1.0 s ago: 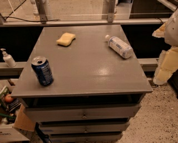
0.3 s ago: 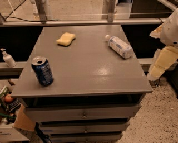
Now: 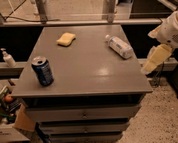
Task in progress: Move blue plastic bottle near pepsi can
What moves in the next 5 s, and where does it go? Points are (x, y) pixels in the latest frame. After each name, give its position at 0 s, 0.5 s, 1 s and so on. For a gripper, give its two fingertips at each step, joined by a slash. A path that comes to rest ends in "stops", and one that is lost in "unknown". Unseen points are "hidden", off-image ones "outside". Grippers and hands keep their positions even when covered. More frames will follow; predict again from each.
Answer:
clear plastic bottle with blue and white label: (120, 47) (120, 47) (120, 47) (120, 47) (120, 47) (119, 47) (118, 47) (116, 46) (114, 45) (109, 45) (104, 48)
robot gripper with yellow fingers: (144, 72)/(149, 35) (136, 66)/(146, 35) (132, 63)/(144, 35) (125, 59)/(139, 34) (119, 57)/(134, 36) (116, 55)/(130, 38) (116, 54)/(126, 41) (116, 53)/(123, 43) (116, 52)/(122, 42) (113, 52)/(118, 42) (110, 54)/(114, 43)

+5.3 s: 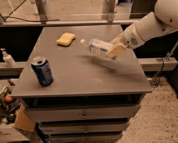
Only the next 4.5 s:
clear plastic bottle with blue and white label: (100, 49) (94, 57) (85, 64) (77, 69) (72, 72) (66, 74) (64, 75) (64, 76) (63, 77) (63, 77)
blue pepsi can: (43, 71) (43, 71) (43, 71) (42, 71) (40, 73) (38, 75) (38, 75) (37, 77) (36, 78) (36, 78)
robot gripper with yellow fingers: (107, 56)/(111, 44) (101, 63)/(104, 51) (93, 71)/(94, 57) (85, 76)/(86, 62) (80, 78)/(81, 65) (75, 81)/(76, 67) (74, 82)/(74, 68) (73, 84)/(74, 68) (75, 87)/(76, 65) (78, 91)/(80, 60)

